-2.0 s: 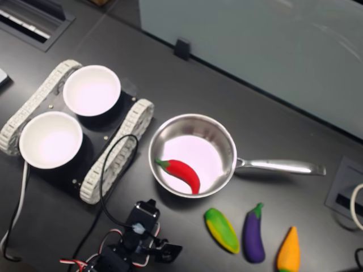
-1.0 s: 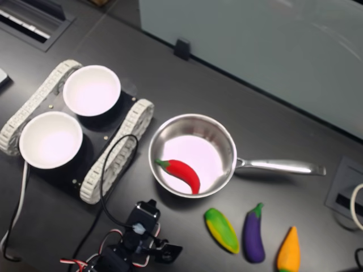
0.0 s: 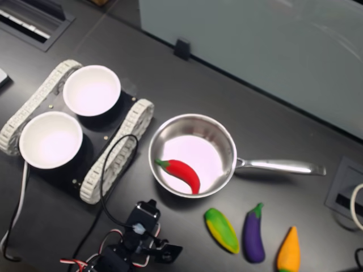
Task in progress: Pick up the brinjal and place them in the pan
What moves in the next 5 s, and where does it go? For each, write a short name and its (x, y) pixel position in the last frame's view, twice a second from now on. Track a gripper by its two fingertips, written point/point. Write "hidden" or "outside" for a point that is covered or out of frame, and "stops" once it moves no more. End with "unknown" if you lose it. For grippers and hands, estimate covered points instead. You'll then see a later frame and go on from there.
robot's right gripper: (151, 201)/(151, 201) (152, 201)/(152, 202) (157, 203)/(157, 204) (162, 205)/(161, 206) (169, 206)/(168, 207) (181, 207)/(180, 208) (208, 212)/(207, 213) (243, 219)/(240, 220) (270, 223)/(253, 226) (277, 224)/(248, 232) (271, 223)/(241, 238)

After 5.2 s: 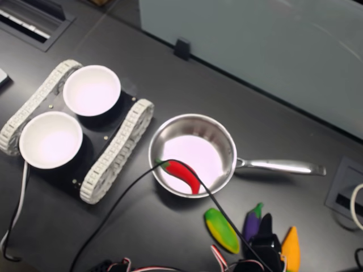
green and yellow toy papaya: (222, 230) (222, 230) (222, 230) (222, 230) (222, 230) (222, 230) (222, 230) (222, 230) (221, 230) (217, 225) (214, 220)
robot's right gripper: (280, 227)/(251, 243) (283, 232)/(248, 252) (277, 237)/(238, 258) (287, 232)/(250, 257) (276, 222)/(243, 249) (271, 220)/(241, 247) (267, 223)/(241, 247) (260, 225)/(238, 246) (247, 235)/(237, 245) (238, 239)/(233, 243) (235, 230)/(229, 234)

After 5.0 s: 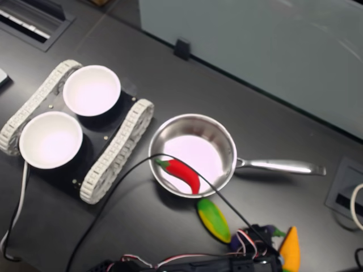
purple toy eggplant: (255, 236) (262, 224) (268, 211) (264, 192) (239, 166) (206, 146) (192, 140) (192, 140) (191, 140) (191, 141) (193, 148)
robot's right gripper: (235, 230)/(229, 234) (251, 221)/(244, 223) (262, 213)/(255, 215) (266, 188)/(259, 190) (244, 156)/(238, 159) (213, 138)/(209, 142) (198, 131)/(194, 135) (196, 133)/(192, 138) (195, 137)/(191, 141) (202, 129)/(192, 141) (209, 117)/(186, 146)

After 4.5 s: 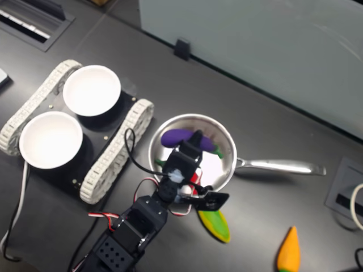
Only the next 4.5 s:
purple toy eggplant: (191, 141) (193, 148) (195, 156) stops
robot's right gripper: (202, 129)/(192, 141) (209, 117)/(186, 146) (207, 113)/(178, 151) (207, 112)/(179, 150) (187, 135)/(182, 143) (170, 146)/(170, 147) (146, 165)/(146, 165) (148, 179)/(148, 180) (151, 195)/(151, 196) (151, 198)/(151, 199)

